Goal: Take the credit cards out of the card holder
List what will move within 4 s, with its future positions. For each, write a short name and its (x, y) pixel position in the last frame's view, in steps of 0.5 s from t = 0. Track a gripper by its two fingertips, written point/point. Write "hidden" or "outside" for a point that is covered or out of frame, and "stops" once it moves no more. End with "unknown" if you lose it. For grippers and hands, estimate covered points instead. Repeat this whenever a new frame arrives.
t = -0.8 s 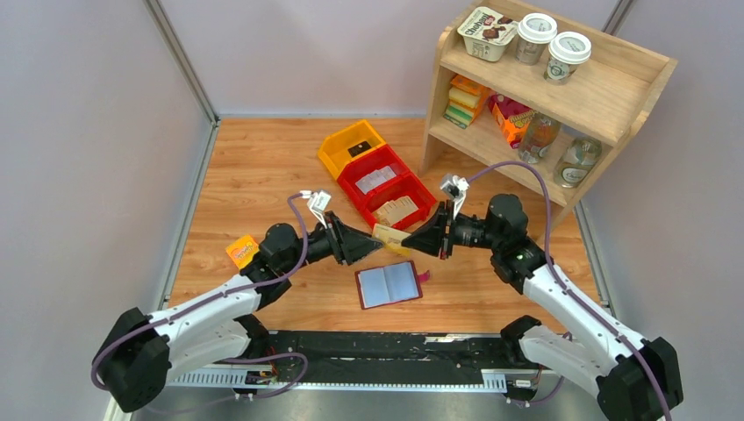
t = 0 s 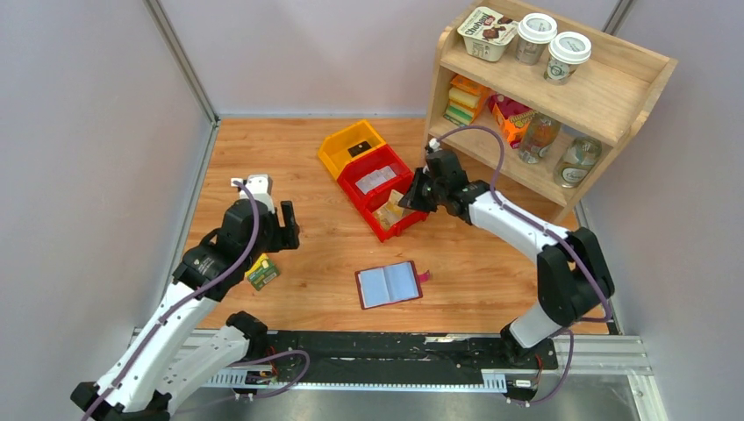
robot's left gripper: (267, 229)/(297, 227) (250, 234)/(280, 232) (245, 232)/(275, 230) (243, 233)/(273, 230) stops
robot's right gripper: (401, 204)/(401, 204) (387, 213)/(388, 213) (380, 213)/(401, 216) (374, 233)/(401, 229) (366, 293)/(395, 279) (370, 296)/(398, 283) (367, 297)/(394, 284) (379, 290)/(392, 285) (395, 253)/(426, 251)

